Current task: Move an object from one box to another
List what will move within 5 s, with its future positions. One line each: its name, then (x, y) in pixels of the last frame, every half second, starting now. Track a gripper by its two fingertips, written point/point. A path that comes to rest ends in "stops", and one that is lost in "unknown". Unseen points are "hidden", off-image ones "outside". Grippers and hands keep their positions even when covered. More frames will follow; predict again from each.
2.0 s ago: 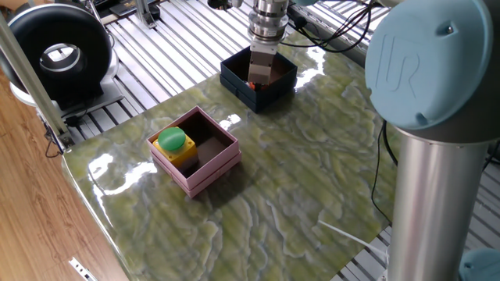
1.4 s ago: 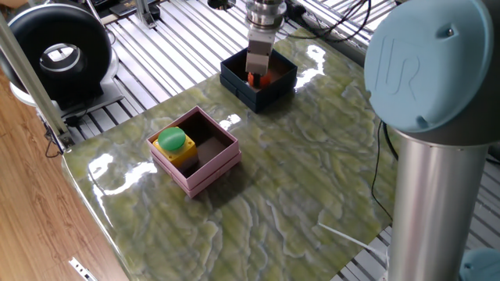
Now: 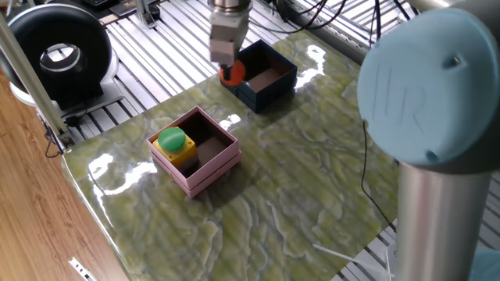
small orange basketball: (232, 73) (215, 89) (203, 105) (199, 110) (197, 113) (195, 115) (197, 133) stops
robot gripper: (227, 78)/(233, 68) (207, 95)/(217, 84) (194, 111)/(209, 98) (189, 116)/(205, 103) (187, 119)/(202, 106) (185, 121)/(201, 108) (184, 123)/(201, 107) (199, 102)/(211, 88) (214, 81)/(221, 69) (226, 64)/(229, 54) (239, 67)/(233, 58)

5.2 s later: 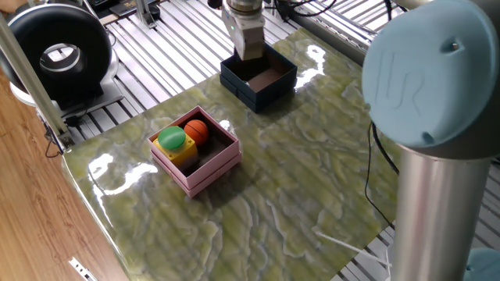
robot gripper: (244, 69)/(235, 59) (250, 77)/(238, 66) (250, 80)/(238, 69) (249, 82)/(236, 71) (249, 84)/(237, 73) (251, 86)/(239, 75) (254, 87)/(241, 77) (256, 89)/(243, 78) (257, 90)/(243, 79) (255, 89)/(241, 78) (254, 88)/(241, 77)

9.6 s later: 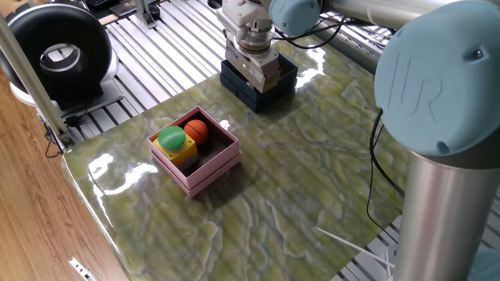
robot gripper: (255, 95)/(242, 84) (255, 96)/(242, 85) (255, 96)/(242, 85) (256, 97)/(243, 86) (258, 98)/(245, 87) (257, 98)/(244, 87) (256, 97)/(243, 86) (255, 96)/(242, 85) (255, 94)/(242, 83) (255, 93)/(243, 82) (254, 81)/(243, 71)

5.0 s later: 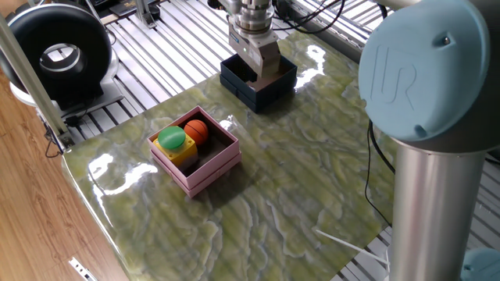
robot gripper: (254, 81)/(243, 71) (254, 84)/(243, 73) (255, 87)/(242, 76) (255, 89)/(242, 78) (257, 90)/(244, 79) (257, 91)/(244, 80) (257, 92)/(244, 81) (257, 93)/(244, 83) (255, 94)/(244, 84) (254, 94)/(245, 85) (252, 89)/(244, 82)

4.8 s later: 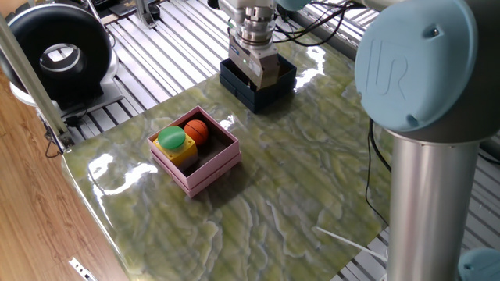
tiny black and white soccer ball: hidden hidden hidden (238, 66) (220, 77) (202, 89) (203, 103) (204, 120) (205, 128) (204, 151) (198, 164)
robot gripper: (253, 93)/(245, 86) (250, 82)/(242, 76) (247, 72)/(239, 65) (240, 68)/(235, 62) (220, 81)/(220, 74) (200, 94)/(205, 86) (199, 108)/(206, 99) (199, 124)/(208, 116) (198, 131)/(209, 123) (195, 131)/(209, 121) (192, 117)/(206, 108)

